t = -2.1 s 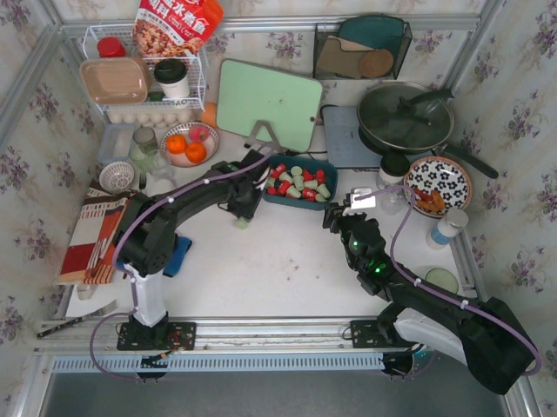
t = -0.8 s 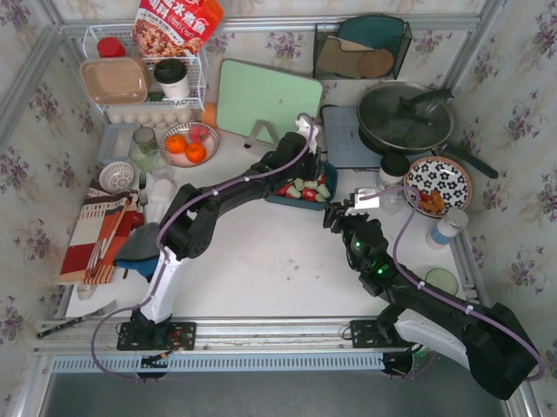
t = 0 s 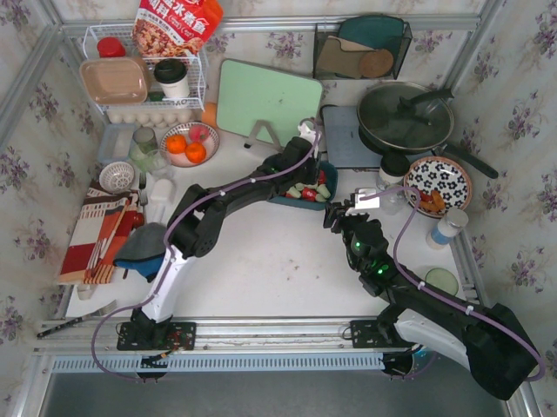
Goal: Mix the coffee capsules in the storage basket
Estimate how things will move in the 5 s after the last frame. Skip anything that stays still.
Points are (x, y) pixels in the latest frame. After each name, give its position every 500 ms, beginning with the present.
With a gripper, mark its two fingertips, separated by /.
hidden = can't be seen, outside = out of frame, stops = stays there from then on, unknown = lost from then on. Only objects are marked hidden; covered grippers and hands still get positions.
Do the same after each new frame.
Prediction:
robot's left gripper: (313, 171)/(319, 174) (301, 177)/(312, 180) (294, 163)/(312, 168) (265, 165)/(284, 172) (196, 189)/(220, 192) (168, 212)/(197, 217) (176, 219)/(204, 226) (179, 220)/(207, 227) (180, 220)/(208, 227) (177, 222)/(206, 229) (150, 221)/(181, 216)
robot's right gripper: (327, 201)/(345, 199) (327, 201)/(345, 200) (328, 200)/(348, 199) (329, 199)/(351, 199) (326, 200)/(357, 200) (341, 208)/(373, 209) (368, 208)/(400, 213) (368, 201)/(399, 205) (356, 206)/(386, 205) (364, 192)/(394, 195) (367, 193)/(396, 198)

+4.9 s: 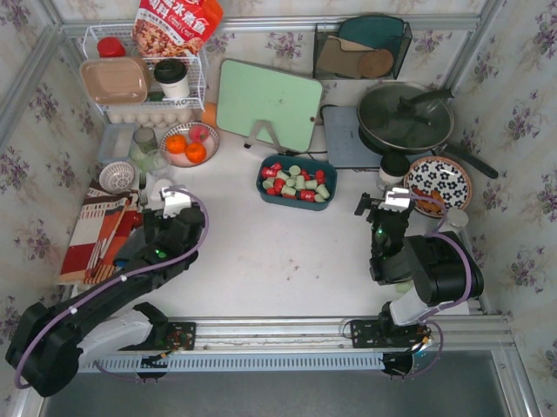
robot's left gripper: (151, 222)/(183, 218) (141, 220)/(172, 212) (151, 228)/(183, 226) (162, 208)/(192, 213) (152, 201)/(181, 200) (155, 207)/(183, 206) stops

